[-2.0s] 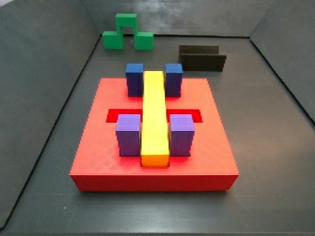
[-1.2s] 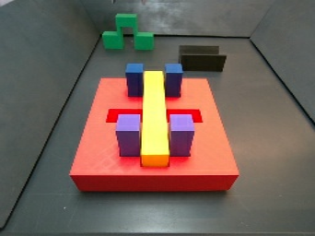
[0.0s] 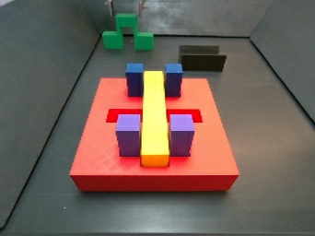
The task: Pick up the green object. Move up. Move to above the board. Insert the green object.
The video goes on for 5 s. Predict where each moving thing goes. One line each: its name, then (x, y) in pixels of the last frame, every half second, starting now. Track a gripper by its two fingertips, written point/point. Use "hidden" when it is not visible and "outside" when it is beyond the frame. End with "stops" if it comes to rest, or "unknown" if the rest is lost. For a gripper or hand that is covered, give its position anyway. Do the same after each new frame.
green arch-shaped block: (128, 33) (128, 33) (126, 32) (124, 32) (125, 32) (124, 32) (125, 10) hidden hidden hidden hidden
gripper: (140, 17)/(113, 15) (139, 25)/(113, 23) (131, 27)/(119, 26) (130, 27)/(118, 26) (131, 27)/(120, 26) (130, 27)/(119, 26) (130, 1)/(117, 0) outside outside outside outside

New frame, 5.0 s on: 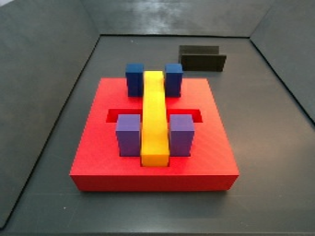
green arch-shaped block: hidden hidden (162, 13) (162, 42) (162, 71) (159, 74) (156, 76) (156, 82) (156, 89) (157, 94) (157, 95)
gripper: outside outside outside (187, 48)/(160, 48) (173, 64)/(147, 65) (169, 68)/(144, 70) (167, 69)/(142, 71) (163, 71)/(138, 73) (167, 84)/(143, 85) (168, 88)/(144, 89) (168, 88)/(144, 89)

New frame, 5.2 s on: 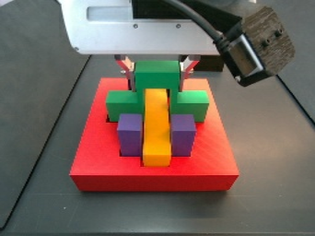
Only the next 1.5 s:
green arch-shaped block: (157, 95) (156, 95) (153, 99) (153, 102)
gripper: (169, 88)/(145, 88) (168, 87)/(145, 87) (164, 91)/(141, 91) (164, 103)/(142, 104)

